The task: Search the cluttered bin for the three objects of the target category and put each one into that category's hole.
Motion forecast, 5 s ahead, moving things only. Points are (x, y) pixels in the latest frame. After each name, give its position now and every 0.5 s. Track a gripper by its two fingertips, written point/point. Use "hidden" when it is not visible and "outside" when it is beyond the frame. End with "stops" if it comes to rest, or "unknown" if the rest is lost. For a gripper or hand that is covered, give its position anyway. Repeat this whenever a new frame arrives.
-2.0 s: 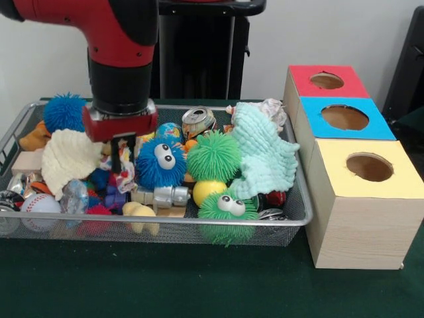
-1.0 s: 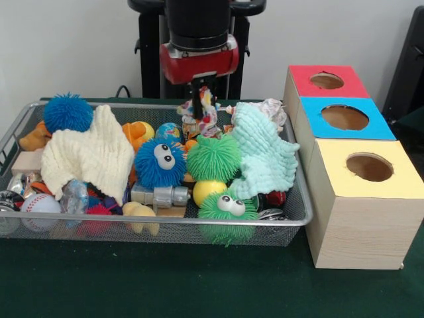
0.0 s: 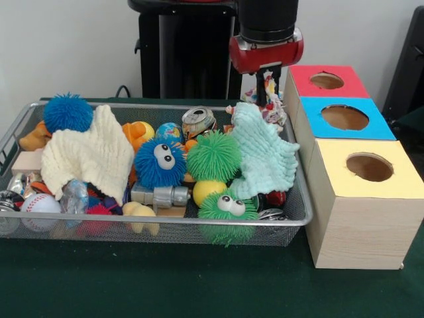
multicolored polka-dot cloth: (268, 100) (288, 90) (313, 80) (332, 66) (357, 71) (373, 97) (366, 120) (365, 122) (367, 117) (378, 97) (375, 97)
black two-finger gripper: (262, 106)/(272, 103) (282, 96)/(292, 93) (307, 84)/(317, 81) (326, 70)/(337, 67) (351, 74)/(362, 71) (368, 99)/(378, 96) (361, 126)/(372, 122) (359, 128)/(370, 124) (360, 121)/(371, 117) (371, 101)/(382, 97) (367, 100)/(378, 97)

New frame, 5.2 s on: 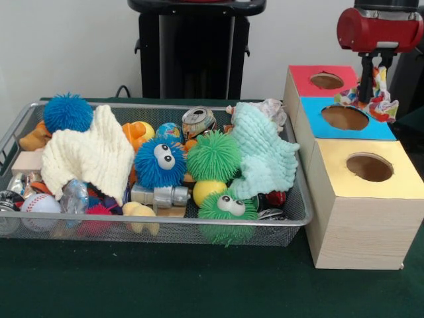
multicolored polka-dot cloth: (372, 99) (370, 106) (382, 117) (390, 139) (387, 152) (384, 156) (379, 159) (372, 162) (370, 163) stops
black two-finger gripper: (364, 102)/(375, 99) (361, 109)/(374, 107) (373, 122)/(386, 119) (381, 145)/(393, 141) (379, 156)/(391, 153) (376, 160)/(387, 157) (371, 164)/(382, 161) (363, 169)/(375, 166) (359, 173)/(371, 170) (357, 175)/(370, 172) (356, 174)/(369, 172)

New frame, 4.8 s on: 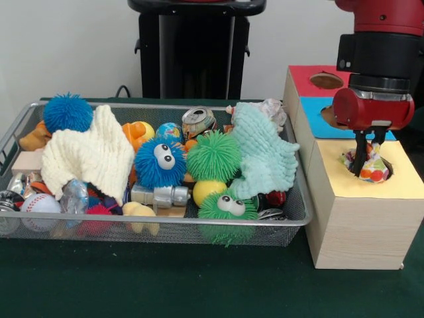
multicolored polka-dot cloth: (368, 164) (368, 163) (370, 160) (371, 158) (372, 153) (370, 142) (370, 137) (369, 135) (374, 144) (381, 154) (381, 154)
black two-finger gripper: (356, 175)/(369, 172) (355, 174)/(369, 171) (353, 171)/(377, 169) (345, 169)/(382, 167) (344, 164)/(384, 162) (344, 154)/(384, 152) (344, 149)/(384, 148) (343, 147)/(383, 146) (347, 133)/(383, 130) (356, 114)/(386, 113) (355, 109)/(386, 108)

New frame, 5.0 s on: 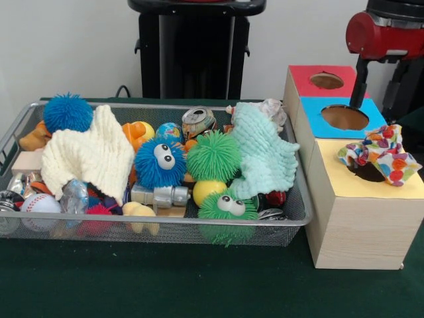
black two-finger gripper: (354, 108)/(386, 107) (366, 107)/(375, 107) (363, 104)/(373, 105) (369, 103)/(380, 103) (373, 102)/(383, 103) (374, 102)/(384, 103) (380, 113)/(390, 115) (383, 122)/(393, 124) (384, 125)/(394, 126) stops

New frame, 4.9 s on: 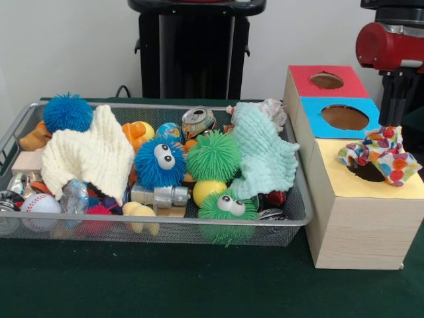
multicolored polka-dot cloth: (381, 154) (381, 154) (381, 154) (381, 155) (381, 156) (380, 156) (379, 157) (378, 158) (376, 161) (373, 164) (369, 169)
black two-finger gripper: (384, 126)/(394, 127) (382, 127)/(392, 128) (377, 137)/(387, 138) (373, 144)/(384, 145) (369, 149)/(379, 150) (366, 152)/(376, 153) (364, 154)/(374, 155) (360, 158)/(371, 159) (358, 163)/(369, 164) (357, 170)/(368, 172) (355, 180)/(365, 182)

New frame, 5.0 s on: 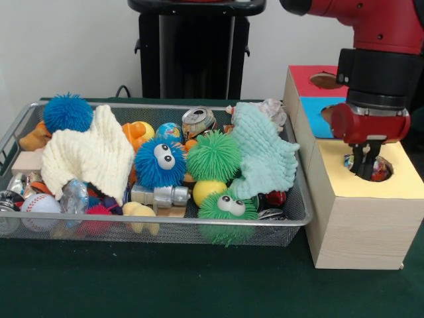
multicolored polka-dot cloth: (369, 169) (367, 178) (368, 180) hidden hidden hidden hidden hidden hidden hidden hidden
black two-finger gripper: (355, 180)/(365, 182) (360, 189)/(369, 190) (359, 183)/(369, 184) (363, 137)/(373, 138) (372, 83)/(382, 84) (332, 73)/(343, 73) (214, 100)/(226, 101) (156, 118)/(167, 119) (132, 128)/(142, 128) (124, 128)/(134, 129) (110, 128)/(120, 128)

